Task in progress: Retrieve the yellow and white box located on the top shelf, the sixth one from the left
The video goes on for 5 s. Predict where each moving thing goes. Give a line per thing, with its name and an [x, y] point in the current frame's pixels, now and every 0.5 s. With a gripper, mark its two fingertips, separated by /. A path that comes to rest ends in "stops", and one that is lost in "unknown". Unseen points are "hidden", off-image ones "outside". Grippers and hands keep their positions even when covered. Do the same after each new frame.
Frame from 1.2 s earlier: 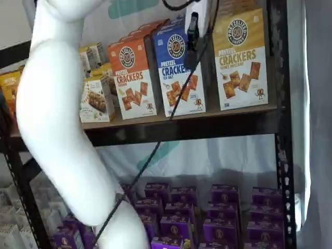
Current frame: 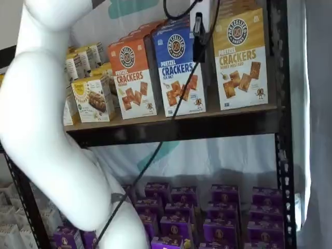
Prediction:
gripper: [199, 60]/[204, 37] [197, 43]/[204, 21] [199, 34]/[207, 8] [208, 31]/[215, 5] [210, 30]/[216, 2] [214, 31]/[219, 5] [217, 30]/[220, 6] [219, 32]/[221, 9] [225, 35]/[226, 12] [226, 33]/[227, 12] [228, 35]/[228, 17]

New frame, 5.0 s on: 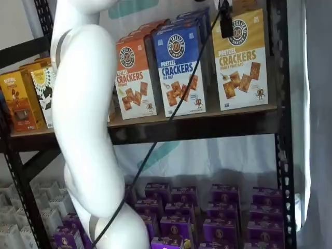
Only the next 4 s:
yellow and white cracker box: [241, 60] [241, 61] [241, 61] [241, 61] [240, 61] [239, 61] [233, 61] [224, 66] [216, 72]
gripper: [228, 35]/[228, 17] [227, 34]/[228, 18] [227, 37]/[228, 21] [229, 39]/[229, 24] [229, 38]/[229, 24] [228, 36]/[228, 23] [224, 34]/[224, 21] [210, 39]/[212, 25] [196, 52]/[199, 37]

